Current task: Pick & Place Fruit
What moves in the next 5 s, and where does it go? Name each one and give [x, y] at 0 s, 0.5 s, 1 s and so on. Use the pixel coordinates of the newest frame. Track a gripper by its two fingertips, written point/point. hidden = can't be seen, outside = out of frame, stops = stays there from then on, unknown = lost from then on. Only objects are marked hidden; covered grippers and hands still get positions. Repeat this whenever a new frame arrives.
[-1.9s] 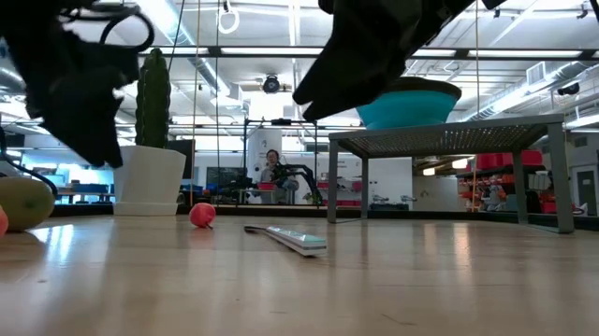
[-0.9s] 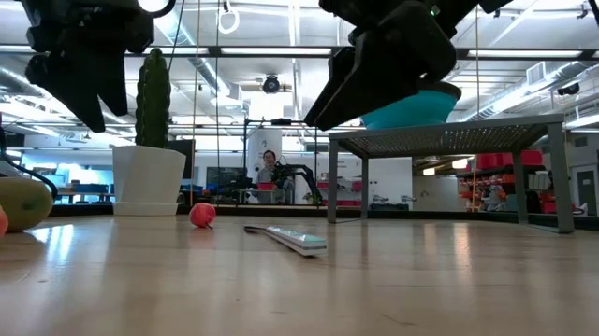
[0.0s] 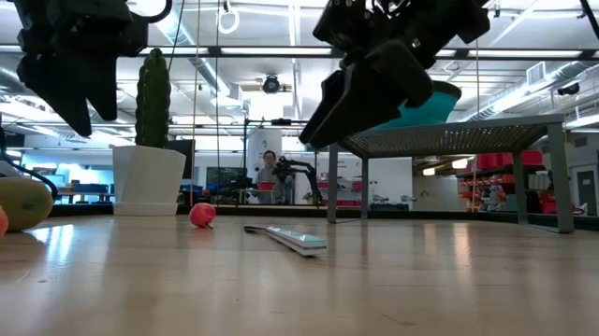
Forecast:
yellow-green mango: [21, 203] [21, 203] [21, 203] [21, 203] [21, 203] [19, 203] [20, 203] [23, 203] [24, 203] [27, 203] [95, 147]
robot's left gripper: [88, 135]/[112, 121] [46, 145]/[74, 130] [45, 167]/[35, 159] [50, 164]/[6, 156] [50, 172]/outside [33, 211]/outside [43, 218]/outside [48, 217]/[6, 229] [48, 217]/[6, 230] [44, 218]/[12, 228] [69, 199]/[58, 198]

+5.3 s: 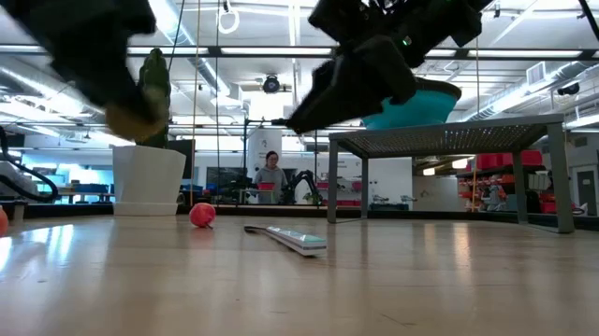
yellow-green mango: [136, 113] [202, 70] [226, 35] [269, 30] [312, 22] [323, 12] [325, 11] stops
robot's left gripper: [153, 133]/[154, 123] [212, 68]/[223, 86] [241, 32]/[247, 43] [284, 14]/[295, 35] [327, 7]/[336, 40] outside/[346, 19] outside/[347, 16] outside/[349, 13] outside/[349, 11] outside/[347, 13] outside/[343, 22]
robot's right gripper: [297, 133]/[288, 127] [266, 68]/[291, 67] [245, 37]/[265, 64] outside/[310, 25] outside/[333, 18] outside/[330, 18] outside/[322, 23] outside/[314, 28] [292, 10]/[305, 36] [293, 10]/[303, 32] [296, 17]/[306, 38]

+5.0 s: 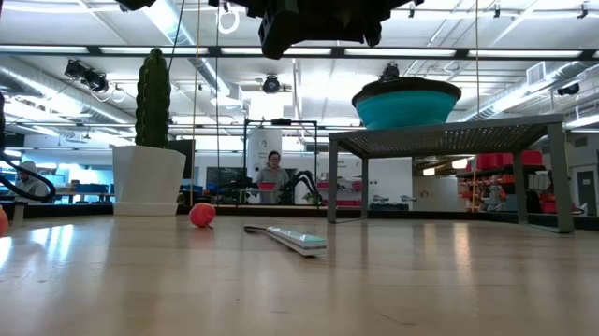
yellow-green mango: [328, 15] [332, 17] [356, 20] [390, 23] [407, 33] hidden hidden hidden hidden hidden hidden
robot's left gripper: outside/[343, 22] outside/[331, 24] outside/[314, 13] outside/[300, 17] [288, 26]/[314, 49] [287, 66]/[311, 80] [284, 76]/[308, 87] [270, 94]/[287, 86] [236, 144]/[233, 132] [220, 181]/[215, 179] [209, 194]/[201, 191]
robot's right gripper: [296, 17]/[306, 38] [302, 32]/[313, 47] [327, 56]/[338, 62] [366, 45]/[376, 46] [387, 48]/[400, 43] [394, 78]/[409, 75] [394, 83]/[411, 80] [378, 40]/[388, 54] [360, 42]/[358, 64] [367, 64]/[356, 87] [342, 107]/[343, 118]

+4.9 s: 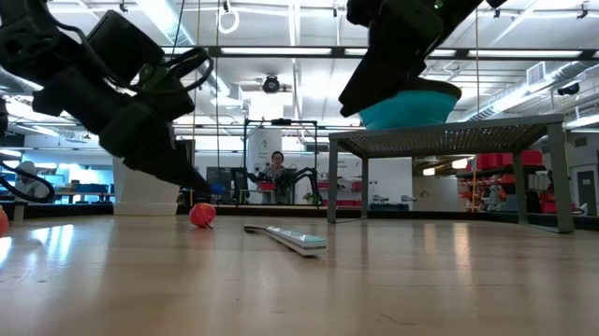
small red fruit with stem: [202, 215] [202, 215] [202, 215] [208, 202] [223, 172] [262, 120] [299, 82] [312, 70] [316, 62] [323, 59] [331, 62]
robot's left gripper: [211, 191]/[205, 187] [215, 205]/[207, 210] [212, 218]/[207, 225] [211, 220]/[207, 224] [226, 199]/[224, 197] [267, 136]/[266, 122] [309, 97]/[312, 78] [329, 67]/[332, 46] stops
robot's right gripper: [342, 102]/[343, 114] [340, 110]/[341, 120] [339, 109]/[341, 119] [343, 125]/[343, 133] [321, 89]/[319, 109] [319, 80]/[310, 83] [314, 77]/[313, 64] [308, 66]/[312, 45] [310, 58]/[312, 44] [313, 60]/[314, 50] [315, 60]/[316, 51]

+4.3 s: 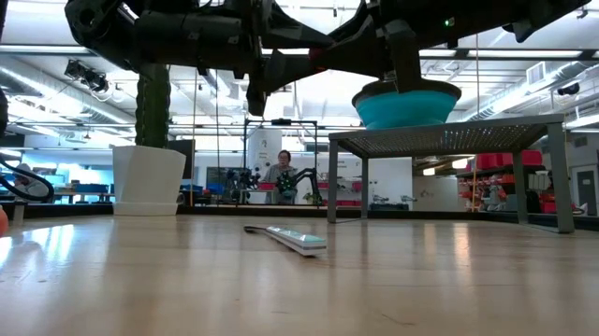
small red fruit with stem: [319, 57] [328, 61] [336, 65] [346, 65] [364, 55] [384, 51] [388, 63] [391, 72] hidden hidden hidden
robot's left gripper: [329, 65]/[332, 44] [330, 63]/[332, 40] [325, 82]/[331, 54] [308, 114]/[316, 89] [274, 144]/[286, 134] [274, 145]/[285, 135] [273, 145]/[285, 135] [285, 125]/[283, 109] [243, 85]/[195, 54] [66, 175]/outside [27, 193]/outside
robot's right gripper: [311, 62]/[313, 50] [314, 59]/[316, 50] [324, 64]/[328, 54] [329, 70]/[333, 62] [354, 73]/[359, 67] [377, 70]/[382, 71] [381, 82]/[390, 84] [378, 27]/[375, 42] [393, 16]/[372, 36] [403, 13]/[377, 36] [406, 19]/[381, 42]

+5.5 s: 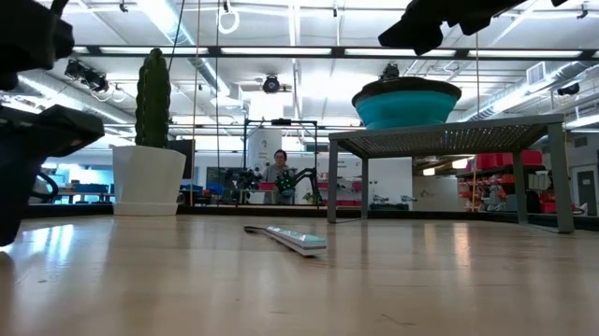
small orange fruit: hidden hidden hidden hidden hidden hidden [285, 58] [301, 36] [320, 11] [330, 2] hidden
robot's left gripper: outside outside outside outside outside [54, 172]/[4, 177] [265, 64]/[264, 75] [318, 33]/[318, 50] [328, 6]/[326, 26] outside/[334, 13] outside
robot's right gripper: [406, 19]/[380, 42] [406, 19]/[380, 42] [406, 19]/[380, 42] [406, 19]/[380, 42] [406, 19]/[380, 42] [406, 20]/[380, 42] [380, 14]/[362, 43] [343, 6]/[337, 35] outside/[331, 14] outside/[327, 9] outside/[318, 14]

